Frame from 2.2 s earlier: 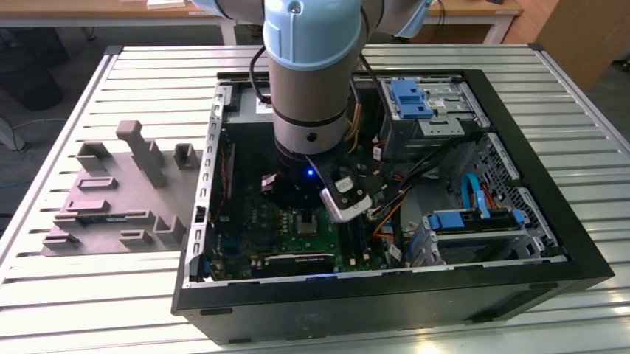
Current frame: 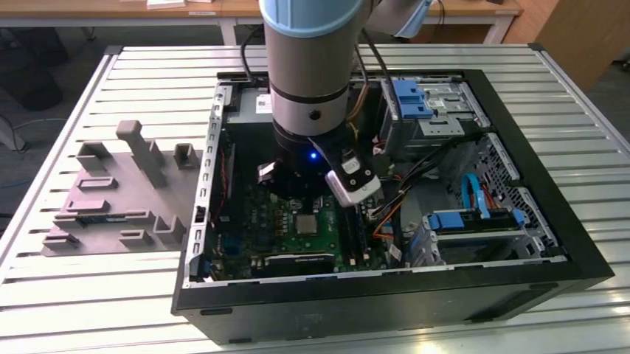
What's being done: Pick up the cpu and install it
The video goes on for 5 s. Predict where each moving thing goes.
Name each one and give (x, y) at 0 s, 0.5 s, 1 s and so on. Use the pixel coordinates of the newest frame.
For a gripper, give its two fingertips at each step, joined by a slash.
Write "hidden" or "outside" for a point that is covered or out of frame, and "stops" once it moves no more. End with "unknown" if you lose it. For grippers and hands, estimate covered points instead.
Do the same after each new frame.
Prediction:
gripper: (310, 211)/(310, 211) (310, 211)/(310, 211) (310, 211)/(310, 211) (311, 211)/(310, 211) (311, 211)/(310, 211) (311, 211)/(310, 211) (311, 210)/(311, 210) (313, 204)/(313, 204) (320, 203)/(320, 204) (325, 198)/(325, 198) (325, 196)/(325, 196)

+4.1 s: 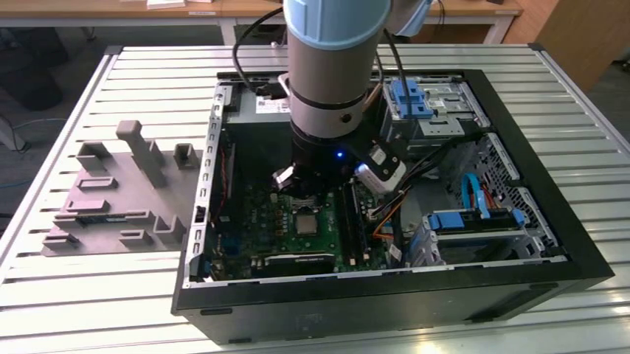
gripper: (322, 203)/(322, 203) (326, 197)/(325, 197) (325, 196)/(325, 196) (325, 197)/(324, 197) (325, 197)/(325, 197) (327, 192)/(327, 193) (327, 189)/(327, 189) stops

